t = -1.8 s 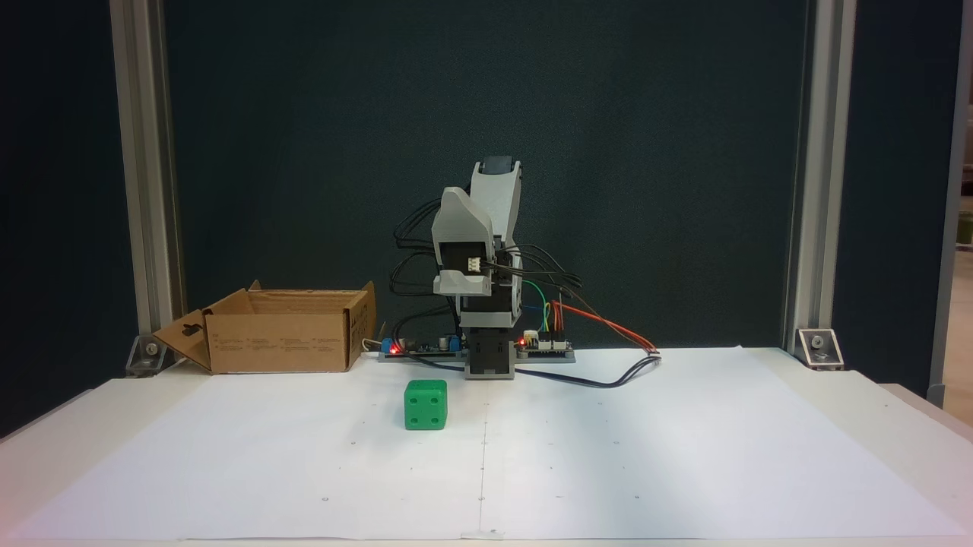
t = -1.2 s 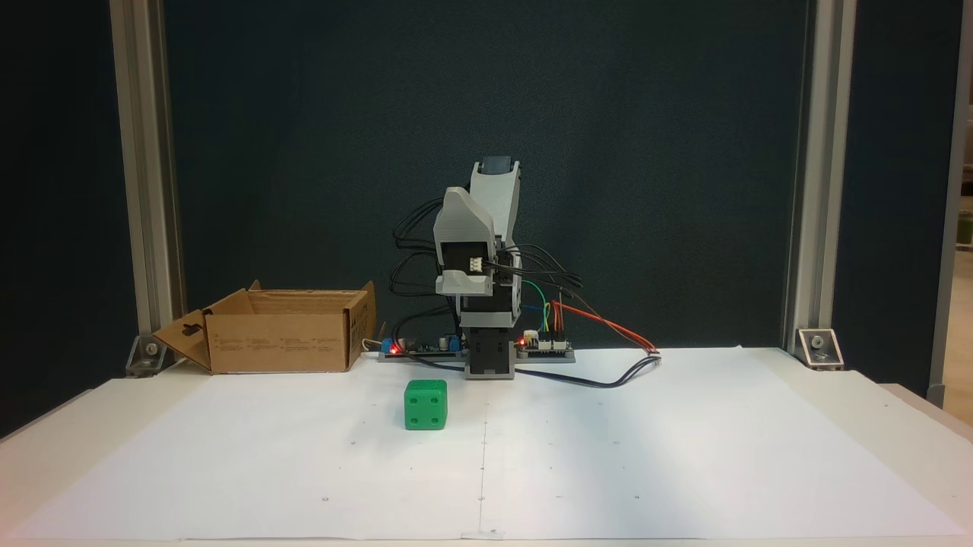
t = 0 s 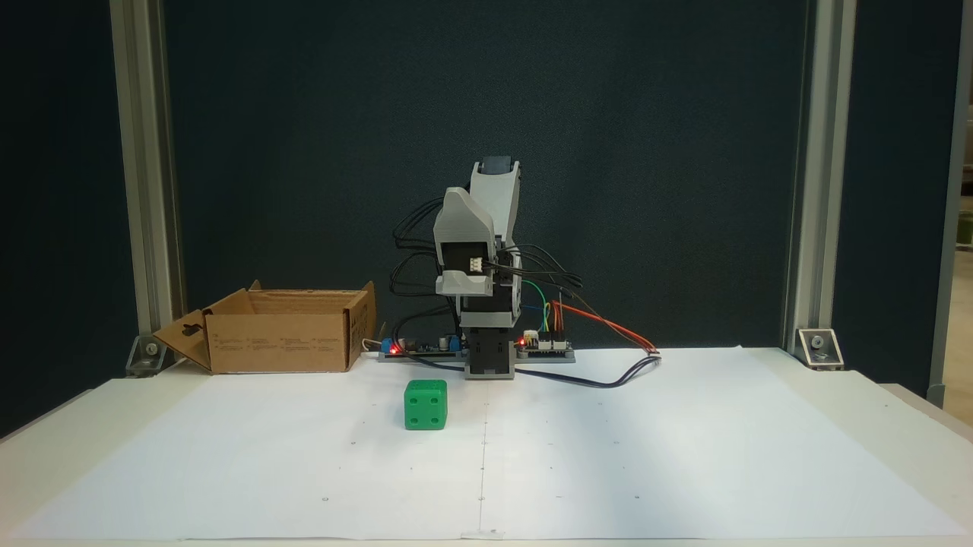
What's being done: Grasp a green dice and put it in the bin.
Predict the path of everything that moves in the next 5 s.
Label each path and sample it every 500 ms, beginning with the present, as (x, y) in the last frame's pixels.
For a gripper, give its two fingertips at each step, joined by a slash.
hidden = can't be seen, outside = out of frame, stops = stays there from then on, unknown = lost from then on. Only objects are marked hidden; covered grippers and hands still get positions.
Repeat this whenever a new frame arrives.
grey robot gripper: (455, 190)/(453, 281) (455, 190)/(453, 281) (466, 204)/(469, 293) (471, 204)/(478, 290) (445, 181)/(458, 251) (424, 290)/(444, 293) (423, 317)/(439, 315) (420, 345)/(435, 339) (417, 373)/(431, 363) (408, 390)/(425, 377) (407, 404)/(427, 390)

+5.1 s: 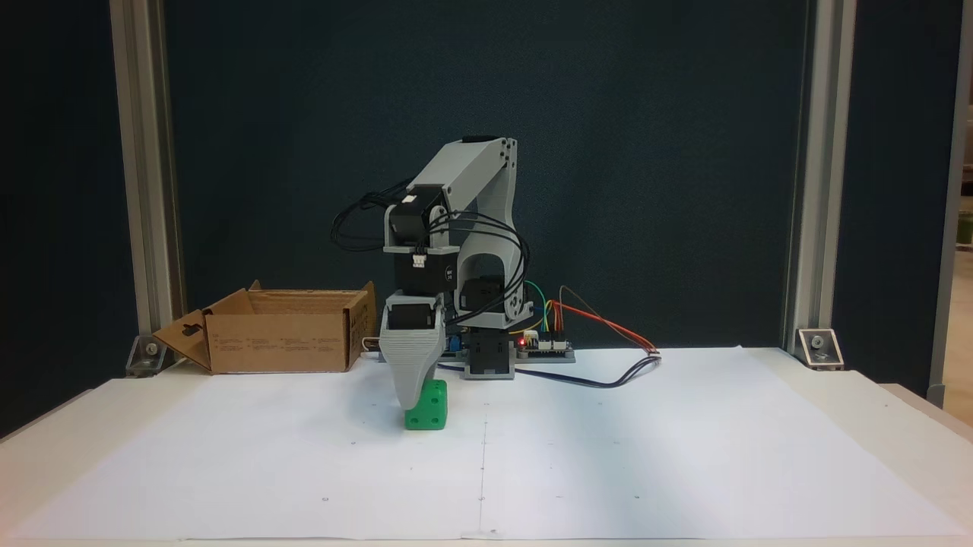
green dice: (426, 404) (426, 404) (426, 404) (423, 367) (421, 331) (391, 249) (306, 267) (293, 296) hidden hidden hidden
grey robot gripper: (407, 407)/(427, 392) (412, 416)/(429, 399) (417, 424)/(430, 406) (413, 387)/(428, 370) (410, 350)/(426, 334) (369, 263)/(404, 254) (278, 275)/(327, 277) (269, 302)/(316, 304) (241, 277)/(297, 289) (323, 264)/(366, 292) (479, 258)/(496, 308)

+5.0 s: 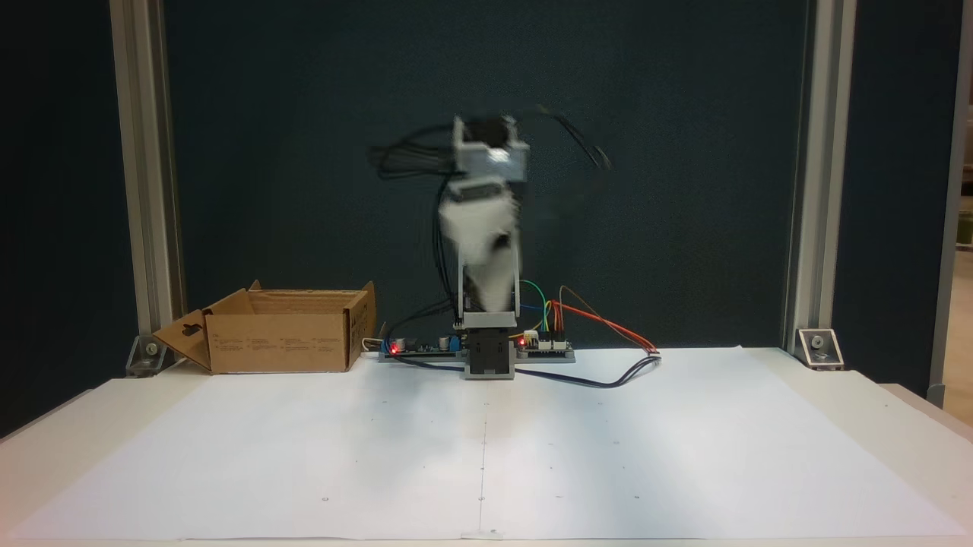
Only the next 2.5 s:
grey robot gripper: (479, 258)/(496, 308) (473, 217)/(494, 305) (485, 219)/(500, 308) (481, 195)/(493, 283) (483, 184)/(484, 273) (486, 184)/(480, 273)

